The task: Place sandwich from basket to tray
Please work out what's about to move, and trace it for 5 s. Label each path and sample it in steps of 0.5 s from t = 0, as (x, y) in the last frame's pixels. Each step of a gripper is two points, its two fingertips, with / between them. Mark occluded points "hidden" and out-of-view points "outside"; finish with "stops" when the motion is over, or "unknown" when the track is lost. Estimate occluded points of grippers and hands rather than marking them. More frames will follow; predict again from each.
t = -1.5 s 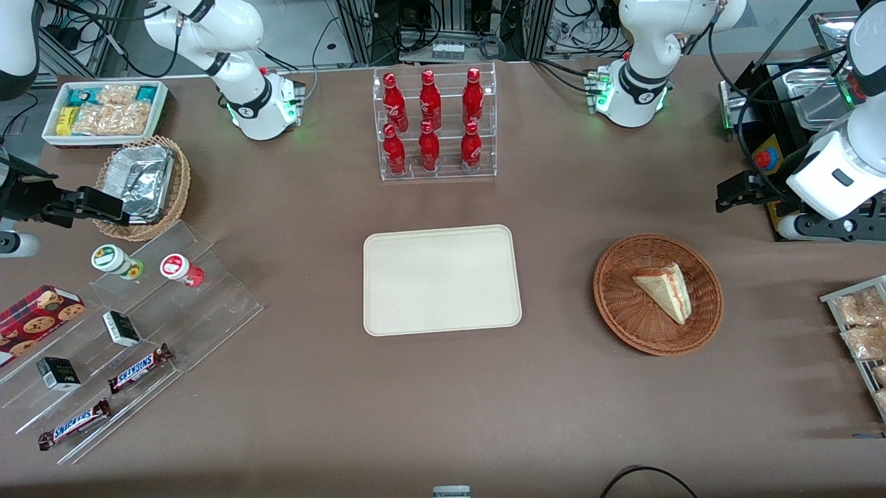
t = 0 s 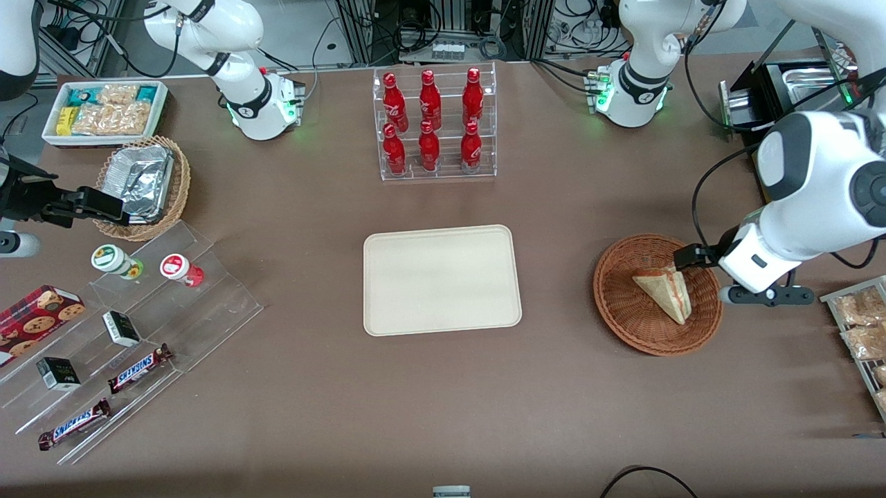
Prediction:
triangular sandwich: (667, 290) (667, 290) (667, 290) (667, 290) (667, 290) (667, 290) (667, 290) (665, 290) (653, 287) (609, 279) (550, 271)
gripper: (679, 267)/(725, 267) (665, 274)/(707, 270) (668, 276)/(704, 261) (668, 283)/(698, 260) (664, 284)/(692, 261) (659, 286)/(686, 262) (654, 286)/(679, 263) (661, 281)/(670, 272) (655, 274)/(660, 270) (607, 259)/(613, 256) (545, 243)/(551, 241)

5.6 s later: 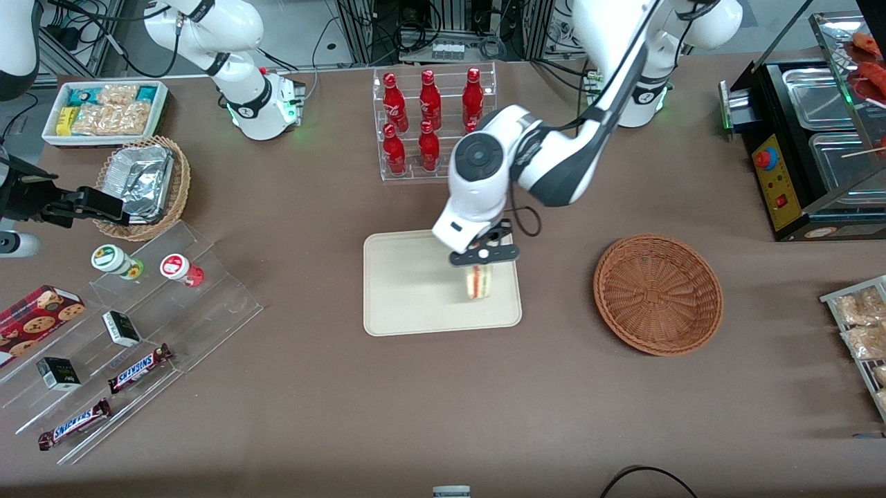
triangular sandwich: (478, 275) (453, 282) (443, 285) stops
gripper: (476, 246)/(482, 245) (444, 255)/(450, 254) (437, 264)/(443, 263) (434, 264)/(440, 262) (436, 265)/(441, 264) (426, 268)/(447, 263) (413, 258)/(451, 250) (443, 251)/(488, 246) (544, 264)/(593, 273) (632, 255)/(682, 267) (674, 234)/(725, 245)

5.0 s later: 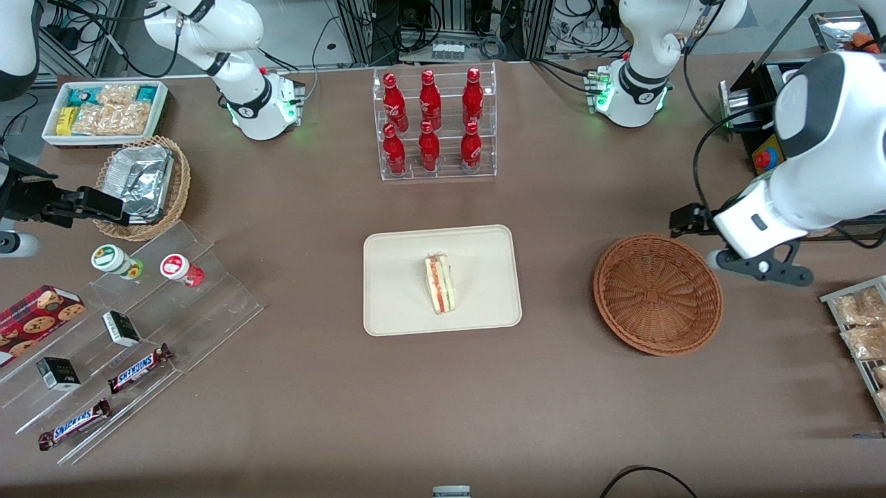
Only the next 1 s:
gripper: (674, 233)/(725, 245) (698, 200)/(749, 209) (722, 174)/(775, 180)

